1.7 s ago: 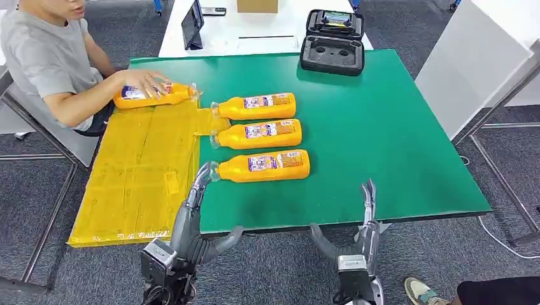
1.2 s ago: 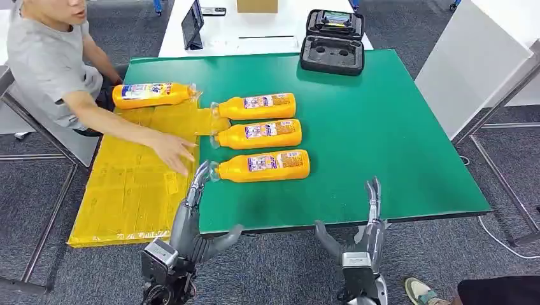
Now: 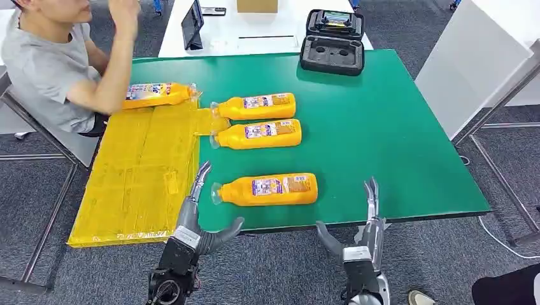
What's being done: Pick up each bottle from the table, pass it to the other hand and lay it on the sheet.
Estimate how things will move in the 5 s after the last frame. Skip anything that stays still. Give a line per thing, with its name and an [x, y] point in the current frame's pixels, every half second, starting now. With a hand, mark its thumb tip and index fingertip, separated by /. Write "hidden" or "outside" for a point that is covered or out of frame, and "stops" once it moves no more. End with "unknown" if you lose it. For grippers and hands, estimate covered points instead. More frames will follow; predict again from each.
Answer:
left robot hand: [242, 218]/[209, 163] [243, 218]/[210, 163] [248, 219]/[219, 160] [251, 218]/[223, 159] [252, 217]/[225, 157] [255, 217]/[228, 156] [256, 217]/[230, 155] stops
right robot hand: [319, 222]/[366, 182] [306, 222]/[339, 174] [300, 219]/[319, 169] [294, 223]/[304, 174] [289, 230]/[293, 182] [286, 228]/[288, 180] [284, 223]/[285, 176] [283, 220]/[284, 174] [282, 218]/[283, 173] [281, 216]/[283, 172] [286, 210]/[286, 171]
human hand: [128, 5]/[135, 2] outside [76, 5]/[73, 9] [70, 10]/[63, 18] stops

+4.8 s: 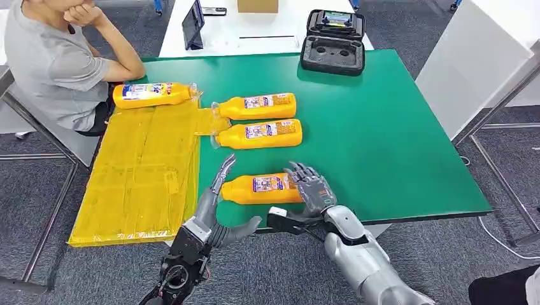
orange bottle: [267, 189] [267, 187] [267, 187] [270, 182] [272, 177] [277, 170] [282, 161] [288, 152] [267, 163] [251, 180] [248, 181]
left robot hand: [260, 217]/[234, 156] [260, 217]/[235, 156] [260, 217]/[235, 156] [248, 208]/[214, 151] [236, 198]/[193, 147] [238, 201]/[196, 154] [248, 213]/[215, 169] [259, 224]/[235, 185] [266, 222]/[250, 178] [255, 201]/[231, 166] [255, 203]/[231, 167]
right robot hand: [282, 213]/[285, 170] [291, 206]/[287, 171] [291, 206]/[287, 171] [293, 207]/[292, 171] [295, 207]/[297, 171] [295, 203]/[302, 167] [294, 196]/[307, 159] [293, 189]/[311, 152] [282, 201]/[296, 160] [269, 214]/[278, 174] [267, 215]/[275, 175]

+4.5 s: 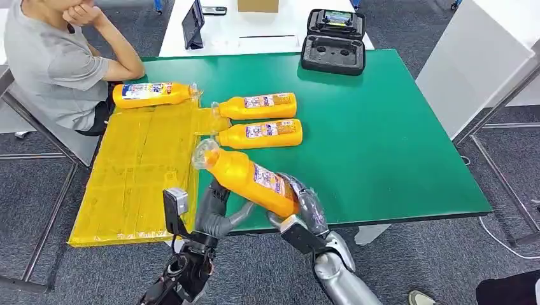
orange bottle: [251, 180] [248, 181] [245, 182] [243, 181] [240, 180] [240, 180] [239, 180] [237, 180] [235, 181] [229, 179] [207, 171]
left robot hand: [255, 201]/[231, 166] [255, 203]/[231, 167] [255, 205]/[231, 168] [255, 206]/[231, 168] [256, 206]/[229, 167] [255, 204]/[229, 166] [253, 203]/[228, 166] [251, 203]/[225, 166] [248, 202]/[222, 166] [244, 200]/[217, 163] [223, 189]/[196, 158]
right robot hand: [269, 214]/[278, 174] [267, 215]/[275, 175] [264, 215]/[273, 176] [262, 215]/[271, 175] [259, 214]/[268, 174] [258, 214]/[267, 174] [257, 216]/[267, 175] [256, 222]/[269, 177] [254, 227]/[271, 178] [256, 230]/[276, 179] [260, 231]/[282, 180]

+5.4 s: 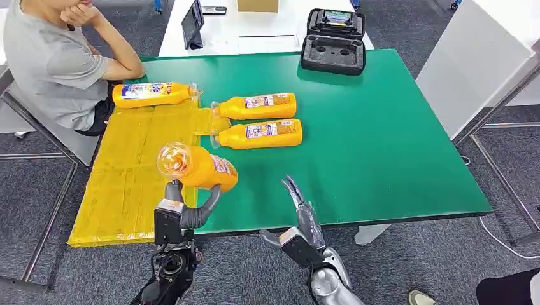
orange bottle: [201, 168] [210, 165] [201, 158] [181, 158] [173, 164] [170, 166] [163, 167] [160, 170] stops
left robot hand: [219, 185]/[191, 155] [210, 182]/[194, 146] [195, 176]/[183, 139] [179, 176]/[171, 141] [173, 179]/[173, 148] [171, 181]/[176, 151] [166, 181]/[172, 152] [163, 184]/[169, 155] stops
right robot hand: [261, 231]/[283, 180] [263, 231]/[285, 181] [265, 232]/[287, 181] [266, 232]/[289, 182] stops
human hand: [67, 8]/[61, 15] [67, 8]/[61, 16] [67, 8]/[61, 16] [66, 8]/[60, 16] [64, 9]/[58, 17] [63, 11]/[56, 18] stops

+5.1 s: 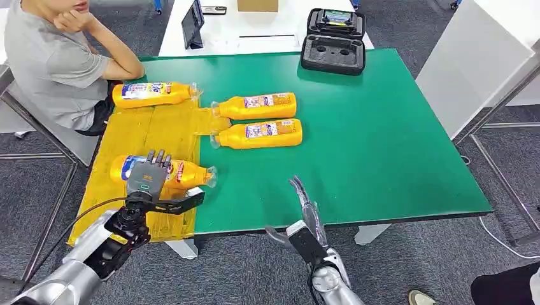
orange bottle: [161, 172] [163, 169] [163, 169] [163, 169] [163, 169] [158, 160] [142, 122] [148, 113] stops
orange bottle: [258, 134] [258, 134] [258, 134] [258, 134] [258, 134] [258, 134] [258, 134] [257, 141] [253, 174] [253, 189] [255, 191]
left robot hand: [164, 188]/[170, 156] [165, 189]/[171, 156] [166, 188]/[173, 152] [170, 185]/[175, 137] [175, 182]/[177, 130] [190, 183]/[181, 134] [199, 192]/[168, 142] [201, 203]/[167, 153] [201, 209]/[165, 157] [198, 211]/[166, 159] [190, 210]/[172, 160]
right robot hand: [267, 227]/[291, 179] [267, 227]/[291, 179] [267, 227]/[291, 180] [269, 228]/[293, 180] [270, 229]/[295, 181] [271, 230]/[297, 183] [275, 231]/[304, 185] [281, 233]/[312, 187] [290, 233]/[322, 187] [292, 230]/[329, 185] [291, 228]/[332, 184]
human hand: [61, 13]/[54, 21] [61, 13]/[54, 21] [61, 13]/[54, 21] [59, 11]/[52, 19] [71, 29]/[65, 36] [141, 121]/[136, 134] [118, 108]/[115, 122] [135, 102]/[140, 113] [188, 155]/[189, 169] [187, 107]/[194, 113] outside

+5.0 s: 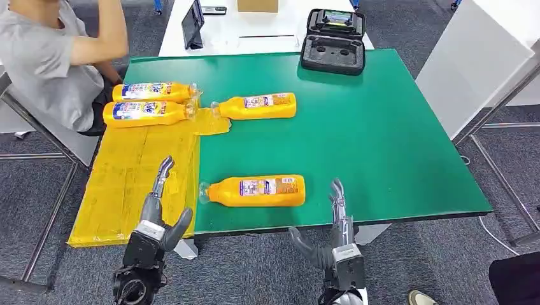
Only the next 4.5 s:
left robot hand: [190, 210]/[172, 160] [204, 206]/[176, 157] [209, 204]/[176, 155] [202, 204]/[178, 155] [196, 205]/[180, 154] [192, 202]/[182, 152] [194, 200]/[185, 150] [201, 199]/[192, 148] [208, 196]/[199, 145] [216, 198]/[205, 145]
right robot hand: [291, 228]/[332, 184] [292, 227]/[333, 181] [292, 226]/[332, 180] [296, 223]/[326, 174] [300, 219]/[319, 168] [302, 217]/[315, 164] [299, 218]/[311, 166] [290, 224]/[294, 173] [284, 227]/[282, 177] [283, 216]/[283, 165]

